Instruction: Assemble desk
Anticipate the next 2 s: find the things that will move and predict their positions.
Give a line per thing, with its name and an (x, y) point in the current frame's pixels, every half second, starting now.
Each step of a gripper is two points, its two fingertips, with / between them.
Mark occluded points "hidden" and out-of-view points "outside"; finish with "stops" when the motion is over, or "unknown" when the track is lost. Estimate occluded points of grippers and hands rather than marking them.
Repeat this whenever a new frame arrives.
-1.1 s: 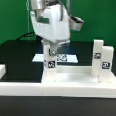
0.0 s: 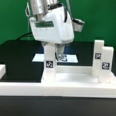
gripper: (49, 56)/(58, 59) (44, 56)/(64, 56) (45, 56)/(60, 57) (45, 55)/(54, 56) (45, 55)/(55, 56)

